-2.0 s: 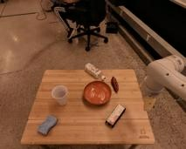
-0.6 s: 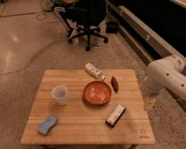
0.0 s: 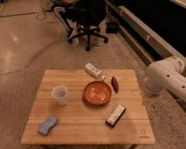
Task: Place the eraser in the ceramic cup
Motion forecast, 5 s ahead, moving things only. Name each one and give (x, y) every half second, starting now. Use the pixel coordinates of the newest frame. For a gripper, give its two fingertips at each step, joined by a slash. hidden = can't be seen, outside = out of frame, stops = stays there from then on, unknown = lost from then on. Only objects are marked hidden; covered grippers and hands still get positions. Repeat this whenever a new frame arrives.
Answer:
robot's right gripper: (142, 104)/(139, 91) (141, 104)/(138, 92) (142, 104)/(139, 92) (138, 102)/(136, 90) (140, 106)/(137, 93) (140, 105)/(137, 93) (138, 106)/(136, 93) (138, 105)/(135, 93) (137, 105)/(134, 93) (134, 106)/(132, 93) (133, 107)/(131, 94)

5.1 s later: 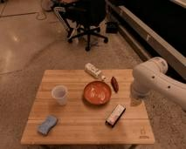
robot's right gripper: (132, 106)/(129, 94) (130, 107)/(127, 94) (129, 108)/(127, 96) (128, 111)/(125, 98) (120, 108)/(117, 96) (119, 110)/(117, 98) (119, 110)/(116, 98) (120, 111)/(118, 99) (121, 112)/(119, 101) (117, 114)/(116, 102) (115, 114)/(115, 102)

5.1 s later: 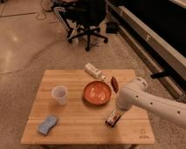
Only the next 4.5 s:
robot's right gripper: (115, 114)/(115, 103) (116, 115)/(116, 103) (116, 118)/(115, 105) (116, 122)/(111, 102) (119, 119)/(111, 101) (118, 114)/(113, 106) (116, 113)/(113, 108) (116, 114)/(112, 106) (116, 114)/(113, 108) (116, 110)/(115, 109)

